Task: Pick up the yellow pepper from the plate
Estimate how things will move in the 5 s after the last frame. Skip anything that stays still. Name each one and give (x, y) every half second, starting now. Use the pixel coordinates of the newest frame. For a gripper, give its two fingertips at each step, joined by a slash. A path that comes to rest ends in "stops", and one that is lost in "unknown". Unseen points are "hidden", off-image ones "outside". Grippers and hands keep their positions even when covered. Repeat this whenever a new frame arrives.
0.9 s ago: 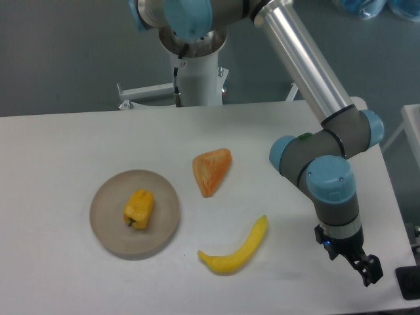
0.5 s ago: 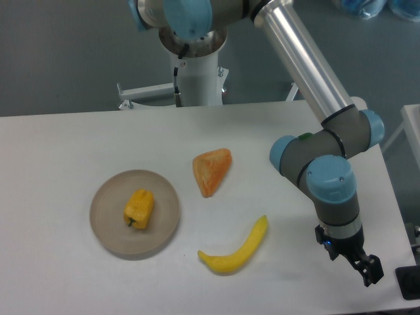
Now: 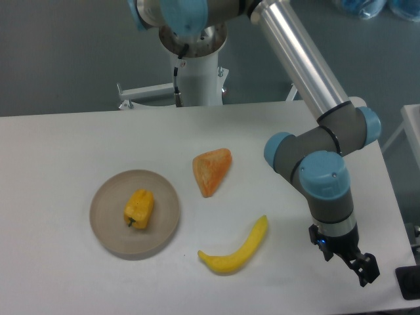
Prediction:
yellow bell pepper: (139, 209) (139, 209) (139, 209) (139, 209) (139, 209) (139, 209) (138, 209) (136, 209) (150, 211) (182, 216) (225, 216)
gripper: (366, 284)/(331, 258) (323, 262)/(287, 240) (240, 235)/(202, 223) (175, 196)/(141, 186) (160, 203)/(126, 193) (154, 203)/(122, 192) (153, 206)/(121, 194) (151, 207)/(130, 199) (149, 206)/(130, 198) (157, 211)/(136, 203) (245, 215)/(222, 208)

